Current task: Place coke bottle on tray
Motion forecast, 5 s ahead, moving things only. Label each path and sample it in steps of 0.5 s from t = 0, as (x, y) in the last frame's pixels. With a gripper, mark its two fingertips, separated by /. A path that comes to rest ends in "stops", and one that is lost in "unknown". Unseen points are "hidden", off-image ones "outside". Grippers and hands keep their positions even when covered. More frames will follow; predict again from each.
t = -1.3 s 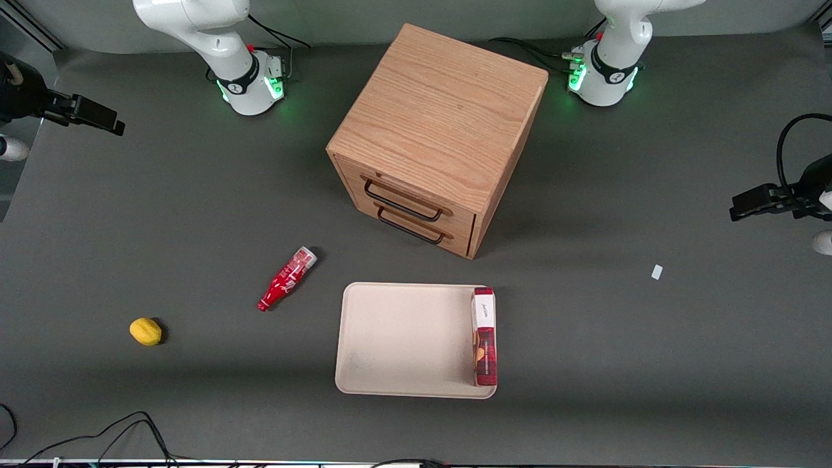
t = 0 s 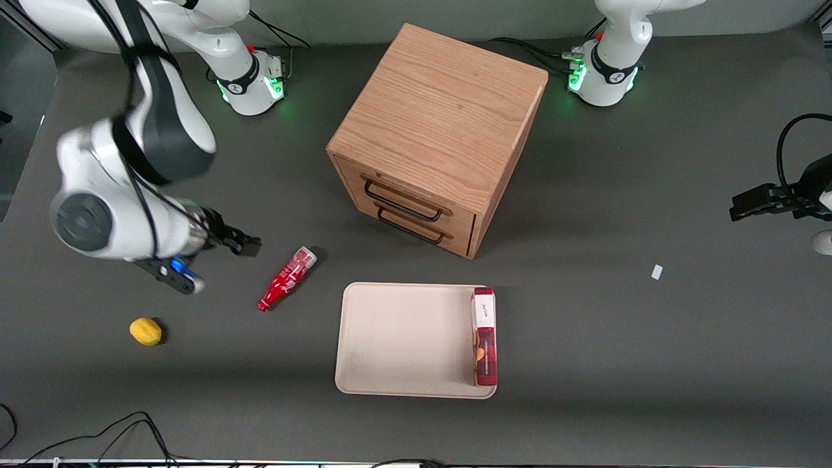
red coke bottle: (287, 278) (287, 278) (287, 278) (287, 278) (287, 278) (263, 278) (206, 282) (249, 288) (318, 306) (337, 312) (352, 317)
gripper: (221, 220)/(257, 242) (261, 245)/(287, 268) (272, 254)/(295, 278) (279, 258)/(301, 282) (288, 263)/(303, 277) (271, 264)/(287, 276) (202, 263)/(225, 272) (241, 269)/(266, 271) (314, 293)/(334, 293) (343, 304)/(362, 305) (352, 308)/(370, 308)

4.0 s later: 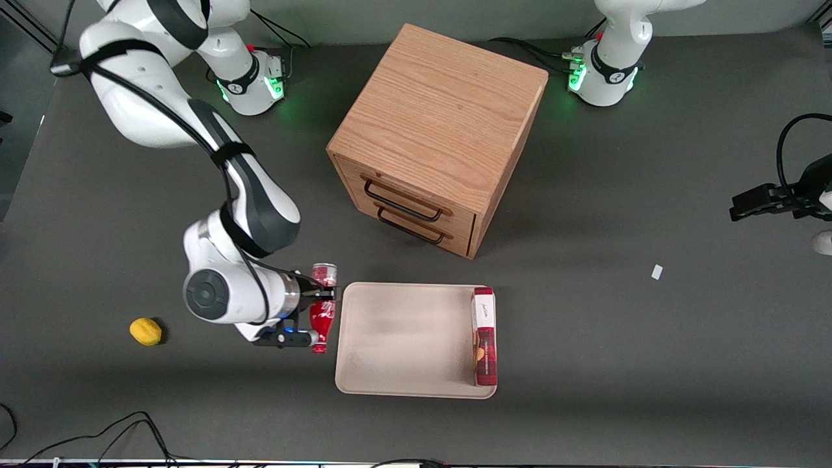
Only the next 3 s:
red coke bottle: (322, 307) (338, 312) (353, 318) (368, 323) (378, 324) (386, 324) (391, 324)
gripper: (317, 293)/(337, 293) (345, 305)/(363, 305) (352, 309)/(370, 309) (341, 311)/(373, 311) (276, 303)/(316, 304) (106, 226)/(153, 239) (90, 170)/(134, 185)

